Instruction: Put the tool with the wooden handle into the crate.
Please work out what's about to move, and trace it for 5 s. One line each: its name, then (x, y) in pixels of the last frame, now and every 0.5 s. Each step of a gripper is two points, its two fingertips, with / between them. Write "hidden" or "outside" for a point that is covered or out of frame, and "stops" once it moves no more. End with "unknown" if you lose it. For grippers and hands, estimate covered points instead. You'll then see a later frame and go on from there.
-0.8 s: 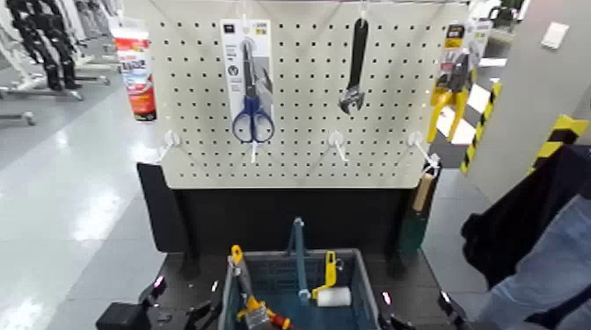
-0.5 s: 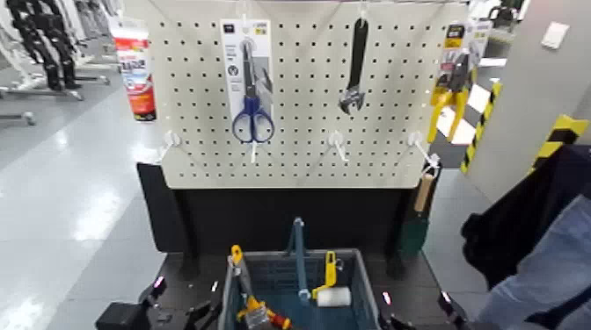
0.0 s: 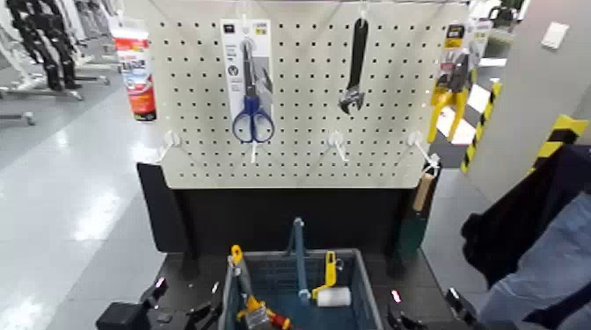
robot's right gripper: (392, 300)/(449, 295) (421, 289)/(472, 277) (440, 264)/(485, 248) (438, 248)/(474, 228) (430, 232)/(463, 212) (417, 225)/(447, 203) (409, 215)/(435, 195) (407, 205)/(417, 198) (410, 202)/(412, 200) (409, 199)/(411, 198) (405, 193)/(407, 191)

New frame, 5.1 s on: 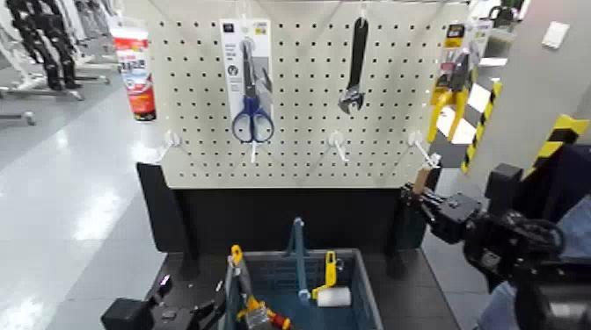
green trowel with wooden handle: (411, 209) (392, 207) (372, 221) (349, 245) (333, 263) (324, 272) (324, 281) (325, 288) stops
robot's right gripper: (403, 192)/(405, 191) (385, 186)/(387, 185) (365, 197)/(367, 196) (342, 228)/(344, 227) (324, 245)/(326, 244) (314, 256)/(316, 255) (313, 259)/(324, 253) (326, 261)/(353, 244) (345, 255)/(382, 236) (365, 262)/(412, 249) (372, 277)/(424, 267)

